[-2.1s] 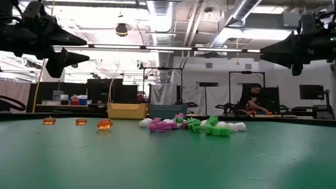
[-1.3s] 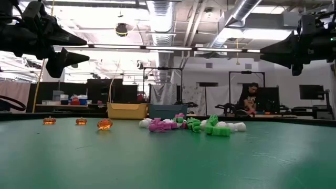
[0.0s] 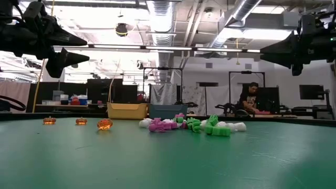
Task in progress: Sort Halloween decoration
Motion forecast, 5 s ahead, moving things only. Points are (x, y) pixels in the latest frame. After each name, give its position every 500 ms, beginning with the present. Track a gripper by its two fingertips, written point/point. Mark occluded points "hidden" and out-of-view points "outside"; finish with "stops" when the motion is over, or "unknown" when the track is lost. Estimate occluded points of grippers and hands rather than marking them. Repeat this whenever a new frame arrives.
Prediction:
robot's left gripper: (88, 57)/(87, 43) (88, 58)/(88, 43) (87, 62)/(89, 46) (88, 35)/(86, 16) (99, 7)/outside (88, 11)/outside (87, 13)/outside (86, 14)/(90, 0) (83, 19)/(87, 7) (82, 21)/(86, 9) (80, 23)/(83, 10)
robot's right gripper: (256, 57)/(257, 62) (256, 57)/(257, 62) (256, 57)/(257, 62) (256, 56)/(257, 62) (257, 26)/(257, 33) outside (157, 16)/(160, 20) (170, 61)/(173, 65) (138, 74)/(142, 78) (123, 54)/(127, 57) (80, 89)/(90, 88)

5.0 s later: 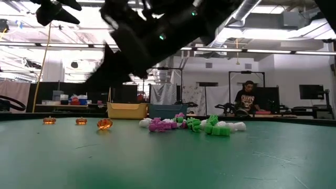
orange translucent pumpkin: (104, 124) (104, 124) (104, 124) (104, 124) (104, 124) (103, 122) (97, 95) (130, 78) (154, 81) (162, 94) (163, 99)
robot's right gripper: (81, 94)/(90, 92) (96, 117)/(106, 115) (101, 126)/(111, 122) (94, 138)/(107, 132) (100, 138)/(106, 135) (96, 131)/(101, 131) (91, 90)/(96, 91) (127, 68)/(130, 69) (153, 83)/(156, 83) (158, 99)/(161, 99) (162, 102)/(166, 102)

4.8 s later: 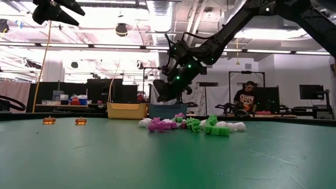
robot's right gripper: (160, 100)/(163, 101) (161, 103)/(168, 103) (138, 82)/(144, 83) (112, 60)/(118, 63) (94, 53)/(101, 58) (82, 77)/(91, 80) (77, 92)/(87, 94) (75, 104)/(84, 104) (76, 105)/(86, 105) (76, 103)/(85, 103) (68, 119)/(77, 118)

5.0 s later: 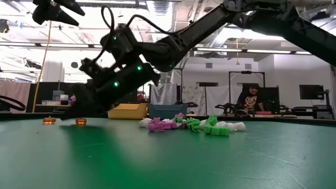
orange translucent pumpkin: (81, 121) (80, 121) (80, 121) (76, 121) (71, 121) (83, 111) (107, 85) (142, 81) (165, 91) (165, 96) (167, 91)
robot's right gripper: (68, 119)/(77, 118) (69, 143)/(78, 142) (72, 152)/(80, 149) (74, 158)/(79, 156) (66, 130)/(72, 129) (79, 114)/(83, 113) (101, 83)/(104, 83) (140, 79)/(142, 80) (165, 93)/(166, 94) (157, 93)/(158, 94) (161, 88)/(163, 88)

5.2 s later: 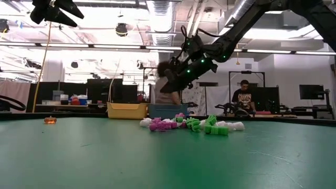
orange translucent pumpkin: (167, 90) (171, 103) hidden hidden hidden hidden hidden hidden hidden hidden hidden
robot's right gripper: (162, 92)/(164, 92) (167, 105)/(169, 105) (169, 108)/(171, 108) (167, 106)/(172, 106) (143, 64)/(148, 66) (106, 59)/(111, 62) (63, 62)/(72, 67) (45, 82)/(58, 85) (47, 90)/(62, 92) (44, 103)/(60, 103) (43, 104)/(58, 104)

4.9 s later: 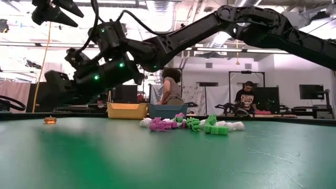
orange translucent pumpkin: (50, 120) (50, 120) (50, 120) (50, 120) (50, 116) (49, 109) (52, 101) (75, 89) (101, 83) (129, 77) (150, 73)
robot's right gripper: (44, 102)/(60, 103) (44, 105)/(60, 105) (43, 115)/(59, 115) (44, 121)/(58, 120) (49, 123)/(57, 123) (49, 120)/(55, 120) (52, 101)/(57, 102) (73, 84)/(77, 85) (104, 77)/(108, 78) (130, 80)/(132, 81) (165, 72)/(166, 73)

